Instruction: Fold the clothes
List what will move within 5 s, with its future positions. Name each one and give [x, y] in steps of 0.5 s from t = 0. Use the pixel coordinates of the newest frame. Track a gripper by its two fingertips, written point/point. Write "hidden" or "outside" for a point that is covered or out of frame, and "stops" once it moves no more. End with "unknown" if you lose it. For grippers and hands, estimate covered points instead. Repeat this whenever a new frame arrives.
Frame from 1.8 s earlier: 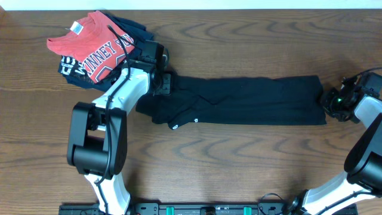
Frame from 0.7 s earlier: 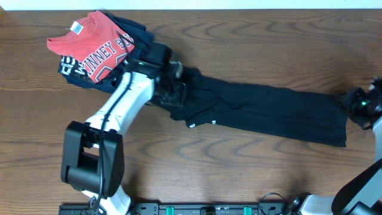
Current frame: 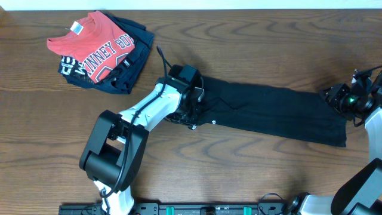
robot's left gripper: [191, 122]/[192, 123] [195, 98]/[196, 98] [193, 86]/[197, 88] [179, 122]/[193, 127] [189, 119]/[190, 119] [197, 87]/[197, 88] [182, 88]/[195, 98] [196, 90]/[200, 93] [177, 92]/[193, 99] [172, 76]/[194, 86] [172, 74]/[195, 85]
robot's right gripper: [320, 91]/[328, 99] [320, 91]/[328, 99] [319, 93]/[327, 100] [319, 93]/[327, 100] [319, 93]/[327, 100] [319, 93]/[327, 100] [319, 93]/[327, 100] [322, 94]/[335, 105] [347, 106]/[364, 121] [335, 125]/[348, 135] [335, 123]/[339, 126]

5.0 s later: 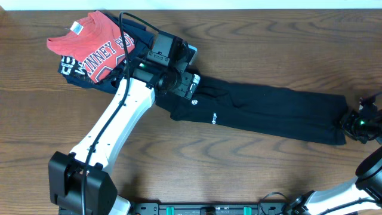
black garment with white logo: [252, 109] [257, 109] [252, 107] [248, 107] [245, 107] [244, 107] [245, 107] [255, 107] [264, 107] [261, 107] [252, 106]
robot's right gripper: [335, 123]/[339, 126] [348, 124]/[348, 124] [328, 109]/[328, 109] [315, 109]/[315, 109] [299, 109]/[301, 110] [296, 107]/[307, 109] [314, 111]/[327, 119] [308, 113]/[308, 113] [335, 109]/[335, 109] [311, 102]/[311, 102] [290, 98]/[290, 98]

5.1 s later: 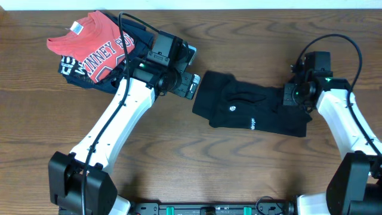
black garment with white logo: [251, 106] [254, 107] [257, 107] [260, 107] [260, 107] [254, 107] stops
robot's right gripper: [289, 98]/[289, 98] [303, 102]/[303, 102] [299, 102]/[299, 102] [326, 102]/[326, 102] [314, 101]/[314, 101] [273, 103]/[291, 101] [302, 93]/[302, 93] [285, 86]/[285, 86] [287, 110]/[289, 111] [274, 121]/[277, 122] [290, 95]/[298, 98]

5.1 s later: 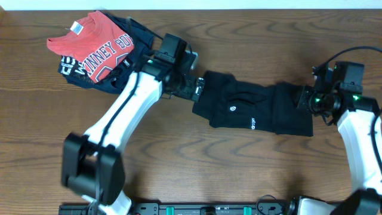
black garment with white logo: [253, 107] [253, 107] [258, 107] [264, 108] [262, 108] [257, 107] [251, 106] [255, 107] [242, 108] [227, 107] [224, 104]
robot's left gripper: [176, 85]/[202, 93] [187, 101]/[210, 105] [215, 103]/[231, 106] [229, 110]/[241, 113] [213, 99]/[229, 95] [214, 102]/[232, 94] [189, 97]/[205, 87] [215, 103]/[231, 100] [221, 109]/[222, 108] [185, 98]/[186, 98] [222, 104]/[223, 105]
robot's right gripper: [293, 98]/[298, 100] [288, 113]/[288, 113] [288, 113]/[288, 113] [288, 113]/[288, 113] [288, 113]/[288, 113] [288, 114]/[288, 114] [288, 114]/[288, 114] [288, 114]/[288, 114] [288, 114]/[288, 114] [297, 103]/[297, 103] [299, 101]/[299, 102]

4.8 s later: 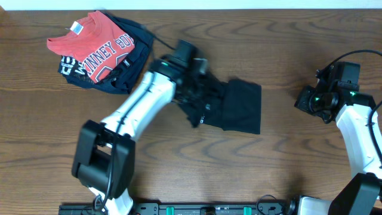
robot's left gripper: [205, 96]/[206, 96] [213, 97]/[214, 97] [176, 82]/[177, 82] [209, 79]/[210, 79] [222, 96]/[234, 100] [215, 86]/[218, 87] [177, 76]/[179, 76] [186, 83]/[190, 83] [195, 100]/[202, 101] [191, 106]/[192, 106] [179, 105]/[185, 106]
robot's right gripper: [299, 101]/[299, 102] [298, 102]/[299, 102] [298, 103]/[298, 103] [298, 103]/[298, 103] [298, 103]/[298, 103] [273, 92]/[276, 92] [220, 93]/[229, 90] [240, 106]/[250, 106] [253, 99]/[264, 99] [249, 105]/[249, 105] [250, 105]/[258, 104]

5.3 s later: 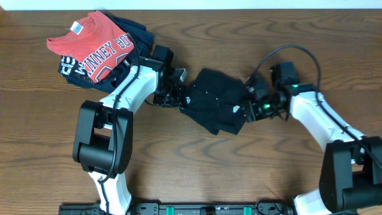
black garment with white logo: [215, 101] [215, 101] [215, 102] [212, 102] [213, 102] [213, 102] [215, 104] [223, 113] [226, 117] stops
robot's left gripper: [179, 105]/[185, 106] [181, 108]/[182, 108] [173, 109]/[183, 110] [184, 104]/[188, 104] [168, 117]/[178, 118] [184, 107]/[187, 107] [176, 115]/[177, 115] [170, 101]/[177, 101] [175, 111]/[196, 106] [189, 117]/[207, 108] [204, 123]/[212, 120]
robot's right gripper: [235, 115]/[244, 113] [237, 129]/[237, 129] [242, 97]/[244, 96] [223, 89]/[224, 89] [222, 92]/[223, 92] [222, 73]/[223, 73] [225, 92]/[225, 92] [244, 115]/[244, 115] [244, 92]/[244, 92] [237, 102]/[237, 102] [236, 102]/[236, 102]

